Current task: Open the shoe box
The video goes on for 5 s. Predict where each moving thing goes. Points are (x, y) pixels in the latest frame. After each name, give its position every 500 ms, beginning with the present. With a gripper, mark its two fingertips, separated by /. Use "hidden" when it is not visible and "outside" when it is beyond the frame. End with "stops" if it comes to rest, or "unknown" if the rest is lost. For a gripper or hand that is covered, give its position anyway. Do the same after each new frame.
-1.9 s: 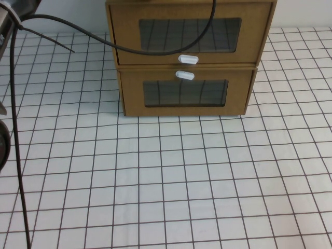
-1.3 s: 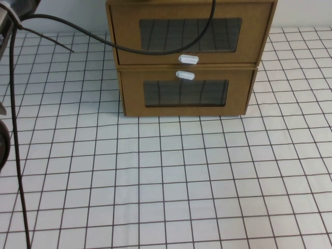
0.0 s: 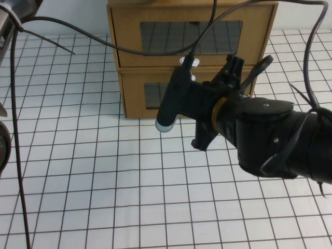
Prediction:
brown cardboard shoe box drawer: (191, 35) (191, 37) (192, 40) (192, 40) (192, 40) (192, 40) (192, 40) (193, 42) (194, 46) (196, 63) (200, 76)
right gripper: (204, 83)/(198, 99) (198, 74)/(193, 90) (192, 65)/(189, 81) (188, 63)/(186, 77) (189, 62)/(187, 75) (189, 61)/(187, 72) (188, 62)/(188, 70) (189, 67)/(189, 74) (191, 75)/(190, 82) (191, 113)/(190, 121) (195, 138)/(195, 145)

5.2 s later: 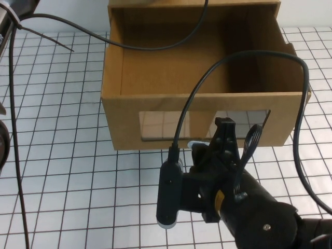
left gripper: outside outside outside outside outside outside (7, 194)/(17, 198) (16, 204)/(24, 207) stops
right gripper: (198, 144)/(197, 152) (199, 151)/(196, 170) (227, 140)/(222, 175) outside outside outside outside outside outside outside outside

